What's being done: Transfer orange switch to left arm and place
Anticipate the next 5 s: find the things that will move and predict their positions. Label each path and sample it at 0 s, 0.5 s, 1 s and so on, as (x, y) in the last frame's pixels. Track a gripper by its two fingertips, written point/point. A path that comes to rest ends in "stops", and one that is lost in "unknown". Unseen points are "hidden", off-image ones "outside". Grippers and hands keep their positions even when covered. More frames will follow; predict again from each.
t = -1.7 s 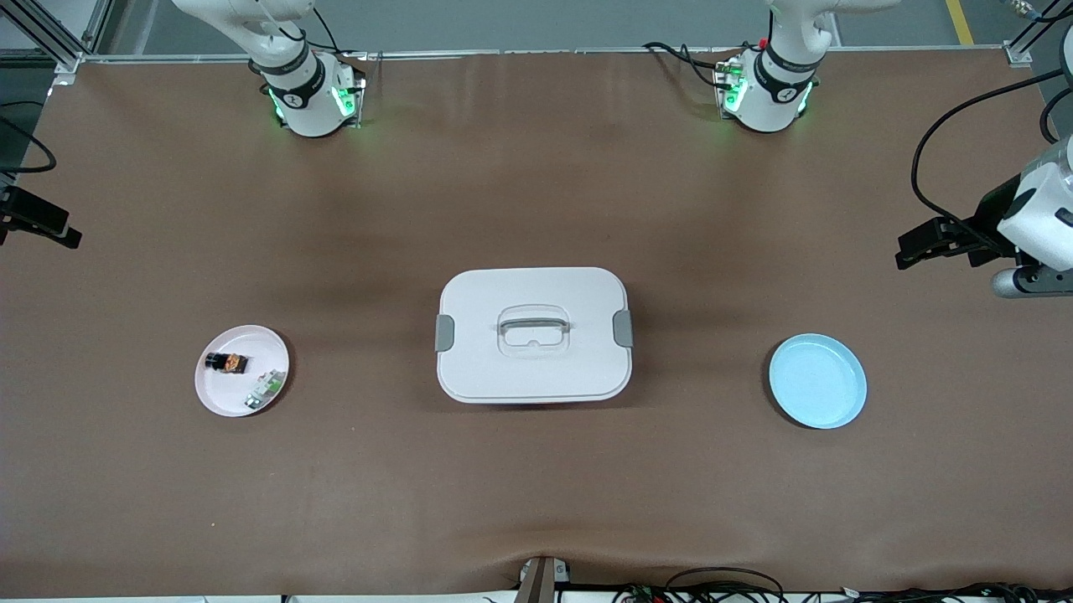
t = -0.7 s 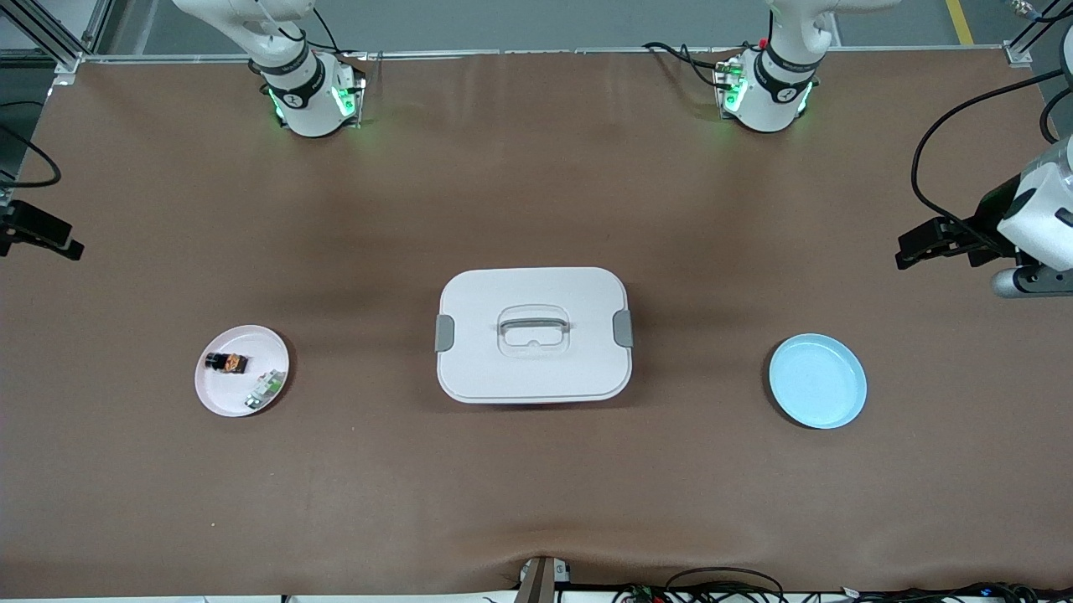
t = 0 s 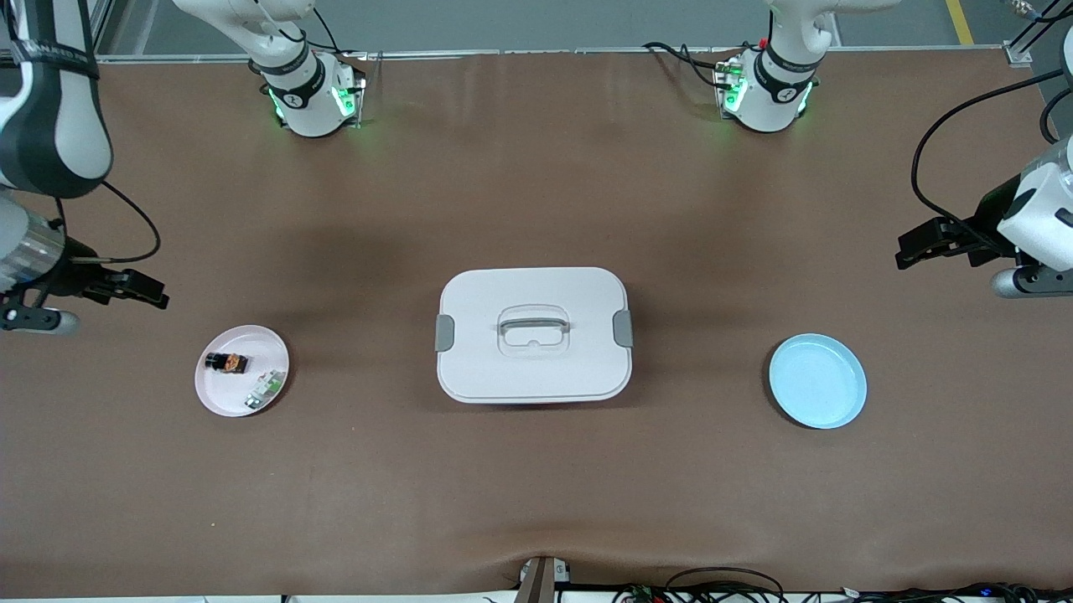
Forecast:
orange and black switch: (226, 362) (226, 362) (226, 362) (226, 362) (226, 362) (226, 362) (226, 362) (228, 360) (231, 358) (241, 349) (254, 337)
robot's right gripper: (110, 299)/(163, 303) (146, 321)/(195, 325) (168, 347)/(214, 351) (181, 360)/(225, 364) (194, 366)/(237, 369) (194, 366)/(237, 370) (196, 366)/(238, 370) (200, 364)/(243, 367) (209, 363)/(241, 365) (209, 347)/(240, 351) (227, 328)/(257, 342)

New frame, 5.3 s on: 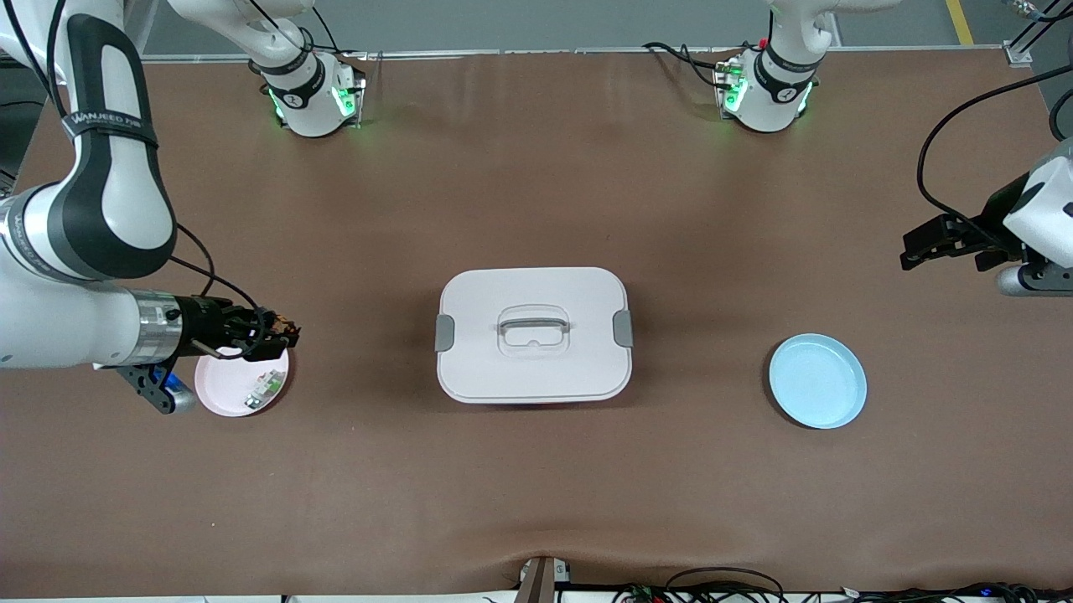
orange and black switch: (283, 332) (332, 320) (376, 311) (416, 306) (460, 299) (501, 286) (523, 270) (539, 254) (548, 242) stops
robot's left gripper: (905, 264)/(974, 265) (909, 258)/(970, 258) (891, 254)/(928, 258) (825, 244)/(850, 255) (698, 228)/(725, 246) (619, 220)/(650, 234) (574, 234)/(605, 240) (532, 241)/(563, 241) (528, 240)/(559, 238) (523, 240)/(554, 238) (529, 248)/(543, 247)
robot's right gripper: (265, 317)/(293, 338) (321, 302)/(343, 334) (370, 292)/(384, 333) (416, 283)/(427, 326) (456, 273)/(469, 315) (494, 261)/(506, 303) (520, 242)/(532, 285) (536, 228)/(547, 272) (545, 215)/(557, 258) stops

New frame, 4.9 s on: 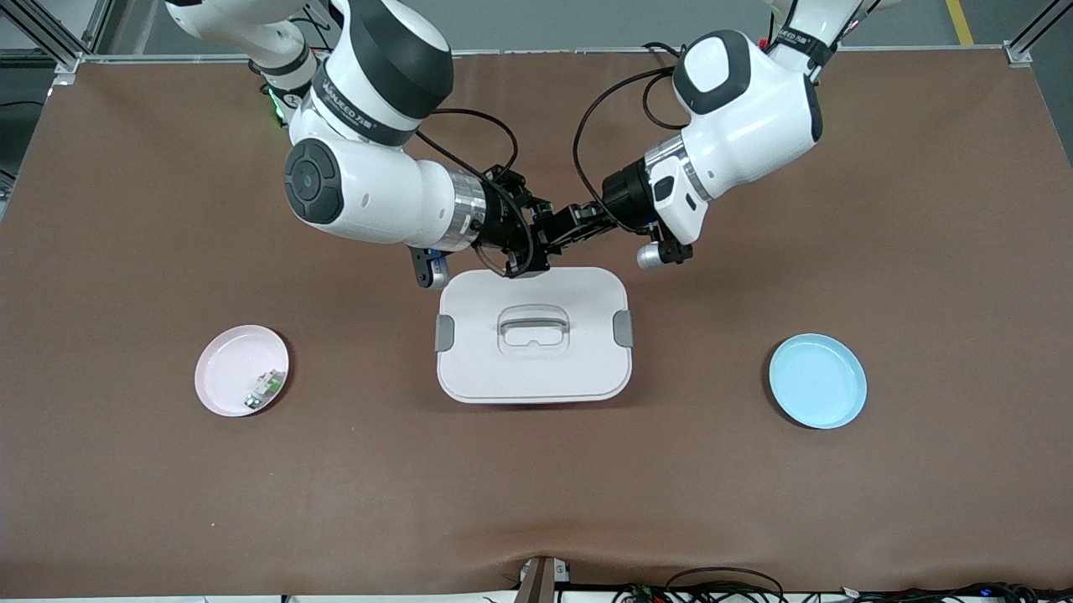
orange and black switch: (545, 235) (543, 233) (542, 231) (543, 231) (612, 252) (698, 279) (774, 295) (838, 298) (858, 317) (867, 338) (861, 351)
robot's left gripper: (528, 248)/(545, 246) (529, 247)/(541, 247) (532, 252)/(543, 251) (535, 253)/(545, 252) (599, 268)/(607, 264) (707, 307)/(712, 300) (778, 307)/(789, 299) (839, 318)/(849, 308) (868, 335)/(877, 323) (874, 360)/(878, 345) (872, 371)/(875, 356)
robot's right gripper: (543, 208)/(556, 252) (542, 207)/(554, 250) (535, 201)/(551, 260) (458, 236)/(490, 283) (367, 268)/(413, 300) (225, 299)/(284, 309) (109, 319)/(173, 319) (32, 315)/(99, 317) (7, 294)/(75, 300) outside/(62, 317) (28, 299)/(96, 304)

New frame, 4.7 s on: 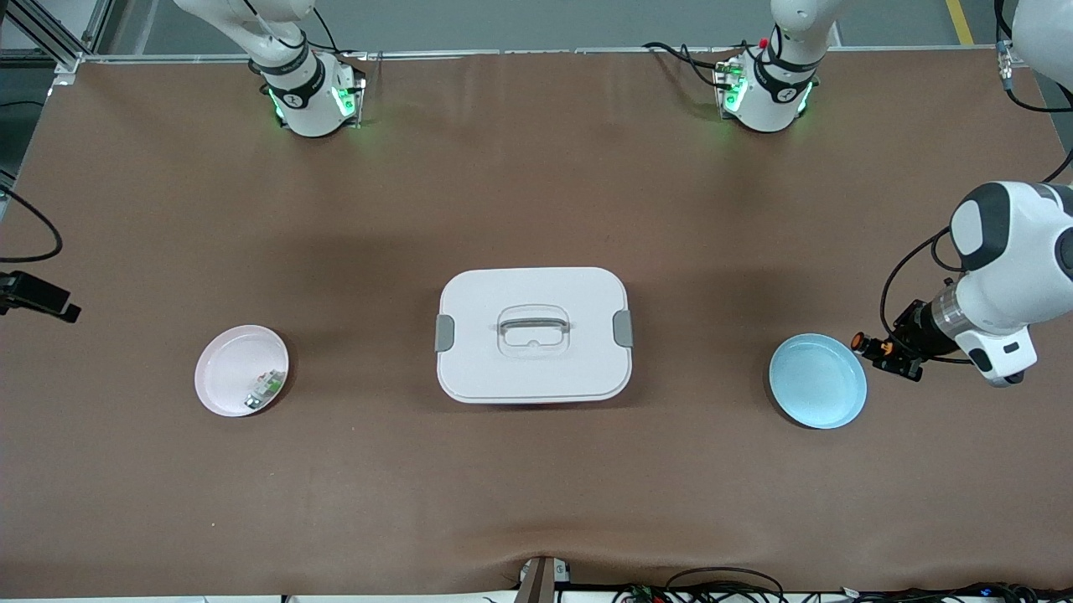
orange and black switch: (870, 347) (854, 354) (840, 362) (833, 371) (827, 379) stops
robot's left gripper: (879, 366)/(882, 351) (864, 373)/(867, 358) (846, 376)/(848, 360) (839, 383)/(840, 367) (834, 395)/(836, 379) (833, 396)/(835, 381) (839, 416)/(843, 372) (840, 392)/(868, 356) (854, 346)/(906, 336) (904, 282)/(964, 271) (908, 245)/(973, 237)
robot's right gripper: (9, 308)/(74, 315) (26, 295)/(96, 300) (19, 281)/(86, 291) (37, 264)/(100, 274) (34, 262)/(95, 272) (28, 256)/(89, 265) (32, 251)/(93, 261) (36, 249)/(96, 259) (32, 249)/(93, 258) (31, 249)/(92, 259) (22, 251)/(89, 260)

